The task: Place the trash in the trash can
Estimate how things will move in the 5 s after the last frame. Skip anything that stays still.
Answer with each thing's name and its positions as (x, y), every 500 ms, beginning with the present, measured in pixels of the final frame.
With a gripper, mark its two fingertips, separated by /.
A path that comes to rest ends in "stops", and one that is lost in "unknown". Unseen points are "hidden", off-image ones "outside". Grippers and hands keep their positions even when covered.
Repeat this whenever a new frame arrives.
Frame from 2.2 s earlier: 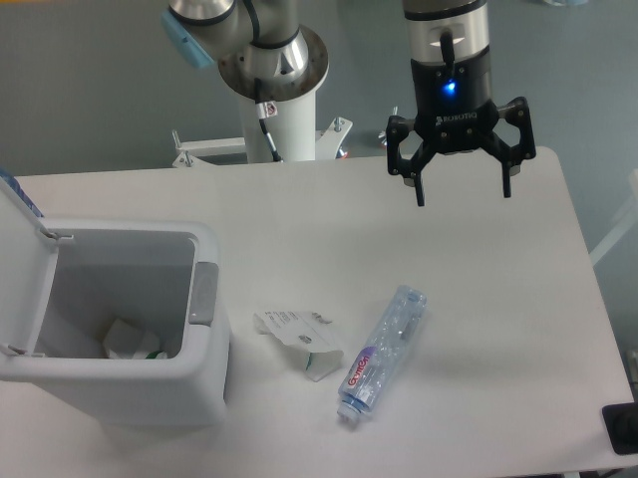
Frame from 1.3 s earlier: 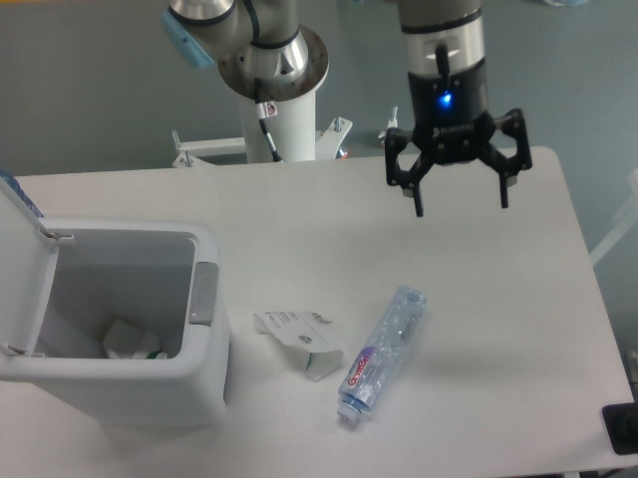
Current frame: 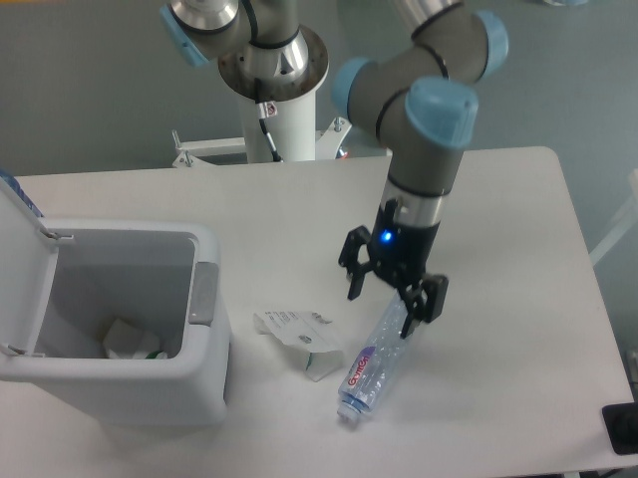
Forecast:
white paper wrapper: (302, 340) (302, 340) (302, 340) (302, 340) (301, 340) (299, 339) (295, 339) (296, 344) (301, 348) (313, 360) (326, 372)
gripper: (407, 334)/(358, 299) (386, 351)/(343, 313) (361, 357)/(324, 318) (341, 362)/(308, 322) (329, 360)/(297, 319) (323, 361)/(293, 321) (319, 360)/(290, 322) (318, 358)/(297, 334) (311, 354)/(298, 340) (307, 350)/(300, 343) (314, 353)/(306, 347)

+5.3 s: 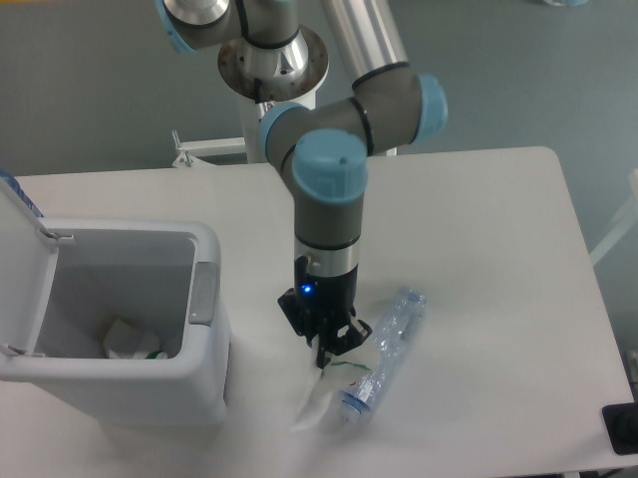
white paper wrapper: (335, 380) (363, 382) (354, 341) (247, 277) (142, 257) (140, 337) (151, 337) stops
gripper: (329, 365)/(320, 360) (356, 373)/(347, 370) (363, 316)/(354, 314) (226, 254)/(217, 252) (135, 239)/(117, 231) (152, 263)/(86, 232) (287, 313)/(206, 288) (392, 339)/(314, 323) (452, 357)/(383, 347) (424, 355)/(369, 332) (403, 375)/(353, 348)

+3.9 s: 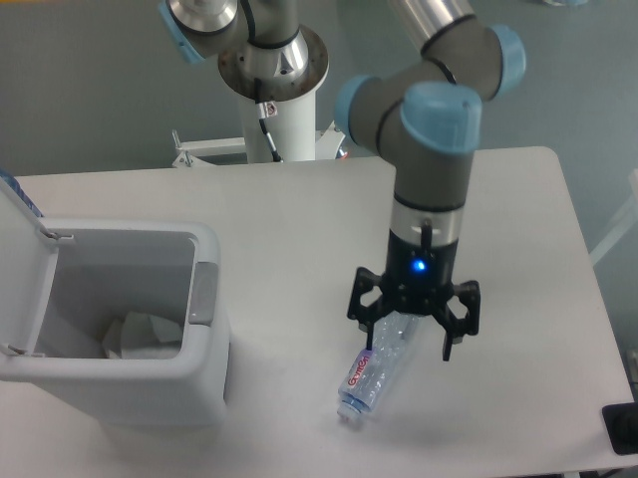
clear plastic bottle: (383, 354) (383, 354) (383, 354) (383, 354) (383, 354) (383, 354) (382, 356) (380, 369) (377, 381) (292, 354) (182, 316)
gripper: (444, 354)/(373, 345) (431, 356)/(373, 336) (406, 373)/(355, 346) (394, 382)/(345, 355) (393, 386)/(344, 360) (392, 385)/(348, 362) (384, 384)/(356, 370) (389, 392)/(359, 380) (408, 412)/(367, 404) (318, 385)/(270, 374) (193, 331)/(142, 315)

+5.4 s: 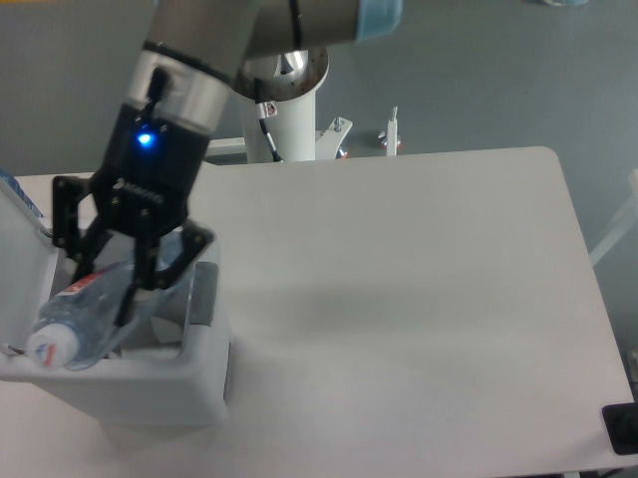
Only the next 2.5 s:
clear plastic bottle: (112, 301) (64, 318) (120, 309) (103, 337) stops
gripper: (123, 320)/(74, 300) (77, 339)/(35, 318) (102, 320)/(21, 282) (203, 304)/(114, 275) (385, 266)/(292, 258) (464, 231)/(374, 244)

